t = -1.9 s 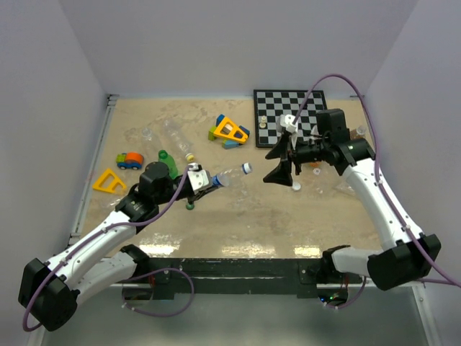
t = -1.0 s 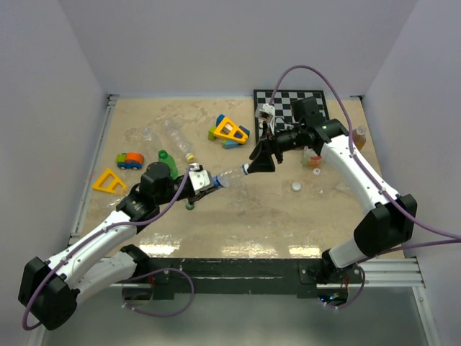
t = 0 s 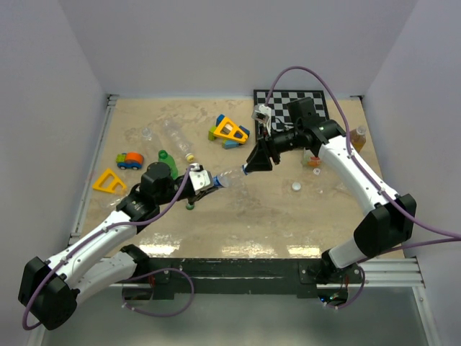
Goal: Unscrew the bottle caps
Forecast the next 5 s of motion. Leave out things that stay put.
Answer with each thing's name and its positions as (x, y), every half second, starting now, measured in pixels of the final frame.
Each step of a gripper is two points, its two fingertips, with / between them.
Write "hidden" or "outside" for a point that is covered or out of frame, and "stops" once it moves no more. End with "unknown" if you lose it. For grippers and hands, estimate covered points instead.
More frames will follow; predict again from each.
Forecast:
clear bottle with blue label: (220, 180) (221, 181) (221, 182) (225, 188) stops
white bottle cap: (247, 169) (247, 169) (248, 171) (254, 179) stops
robot's left gripper: (215, 181)/(217, 186) (215, 181)/(217, 186) (215, 182)/(217, 187) (223, 191)/(224, 196) stops
robot's right gripper: (245, 170)/(247, 162) (246, 170)/(247, 162) (247, 173)/(247, 168) (258, 185)/(254, 176) (257, 184)/(254, 161) (253, 180)/(261, 163) (252, 182)/(259, 169) (252, 182)/(258, 172) (254, 182)/(255, 177) (258, 179)/(255, 172) (258, 185)/(255, 175)

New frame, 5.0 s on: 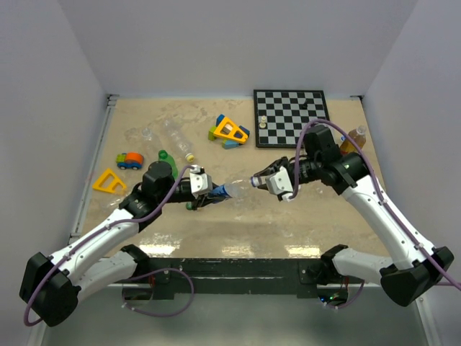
robot's right gripper: (258, 185)/(255, 175) (263, 190)/(261, 167) (254, 180)/(262, 165) (254, 182)/(259, 172) (254, 185)/(256, 180) (260, 186)/(256, 177) (261, 182)/(257, 175) (264, 193)/(256, 176) (267, 197)/(266, 171) (256, 184)/(262, 169) (257, 184)/(259, 180)

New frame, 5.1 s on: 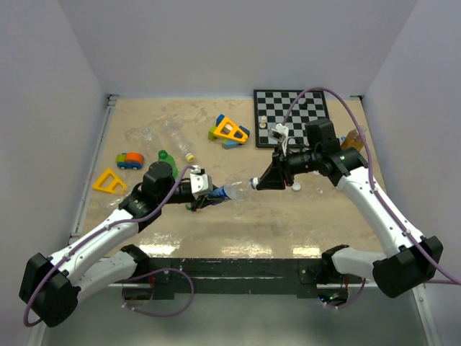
clear bottle with blue label: (228, 191) (228, 191) (228, 191) (229, 192) (230, 192) (230, 192) (230, 192) (230, 192) (230, 192) (229, 190) (221, 186)
white bottle cap: (256, 183) (256, 182) (256, 183) (256, 183) (256, 184) (256, 183) (256, 183) (256, 183) (258, 183) (266, 178) (260, 162)
robot's right gripper: (258, 186)/(259, 182) (259, 185)/(259, 178) (261, 184)/(257, 177) (261, 184)/(258, 176) (265, 192)/(258, 172) (258, 189)/(261, 169) (256, 190)/(259, 176) (256, 186)/(257, 181) (260, 187)/(259, 179) (268, 183)/(264, 175) (261, 165)/(261, 156)

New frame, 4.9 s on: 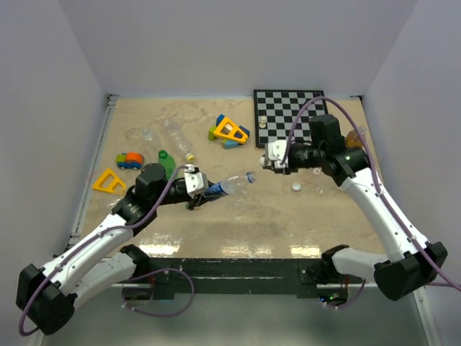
clear bottle with blue label: (225, 187) (191, 172) (181, 168) (180, 165) (207, 167) (222, 161) (226, 157) (227, 158) (225, 163) (224, 163) (215, 159)
white bottle cap: (264, 161) (235, 166) hidden (209, 165) hidden hidden hidden (209, 165) hidden hidden hidden
robot's left gripper: (220, 188)/(221, 193) (188, 171)/(192, 176) (173, 169)/(178, 172) (177, 169)/(181, 172) (205, 168)/(208, 171) (222, 164)/(225, 168) (229, 159)/(232, 163) (204, 140)/(220, 161) (218, 134)/(235, 154) (228, 147)/(236, 158) (210, 142)/(221, 153)
robot's right gripper: (264, 166)/(263, 157) (235, 171)/(237, 166) (209, 170)/(211, 165) (213, 166)/(219, 152) (236, 195)/(229, 167) (227, 193)/(220, 169) (220, 183)/(218, 177) (220, 185)/(219, 181) (221, 185)/(220, 181) (221, 186)/(220, 179) (227, 187)/(226, 165)

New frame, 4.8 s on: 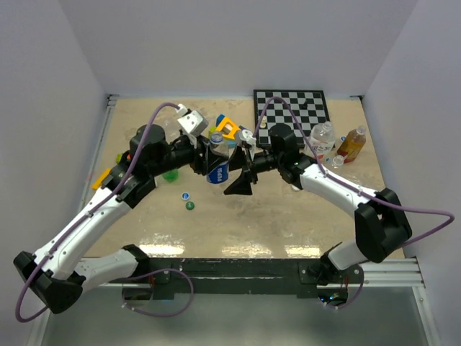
clear bottle with blue label: (218, 164) (210, 146) (203, 132) (202, 133) stops
robot's left gripper: (218, 145)/(227, 156) (198, 127)/(211, 135) (199, 113)/(212, 119) (198, 116)/(210, 120) (197, 120)/(209, 124) (190, 118)/(210, 123) (184, 111)/(207, 117) (136, 122)/(166, 132) (127, 177)/(148, 191) (131, 182)/(150, 197) (125, 184)/(144, 196)
robot's right gripper: (224, 191)/(221, 171) (240, 164)/(245, 142) (241, 163)/(247, 140) (241, 165)/(246, 142) (241, 166)/(245, 143) (241, 166)/(245, 143) (241, 167)/(245, 144) (242, 170)/(244, 146) (244, 173)/(244, 148) stops

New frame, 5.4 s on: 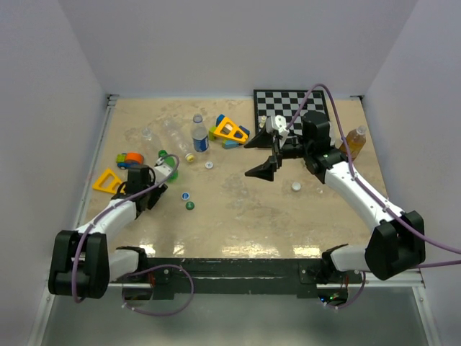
clear unlabelled bottle with white cap: (129, 195) (125, 170) (122, 146) (191, 154) (216, 175) (225, 185) (227, 185) (227, 186) (229, 190) (232, 194) (231, 190)
robot's left gripper: (135, 187)/(149, 197) (133, 185)/(144, 192) (113, 150)/(129, 155) (193, 151)/(201, 163) (225, 177)/(227, 191) (230, 183)/(231, 197) (229, 182)/(231, 196) (230, 183)/(232, 196) (235, 193)/(234, 206) (235, 193)/(235, 206) (232, 186)/(234, 199)
robot's right gripper: (245, 173)/(244, 147) (245, 173)/(244, 147) (246, 176)/(245, 149) (269, 145)/(281, 116) (268, 171)/(273, 147) (251, 186)/(251, 166) (249, 186)/(248, 169) (247, 181)/(247, 176) (255, 188)/(253, 184) (261, 190)/(253, 167) (253, 189)/(258, 171)

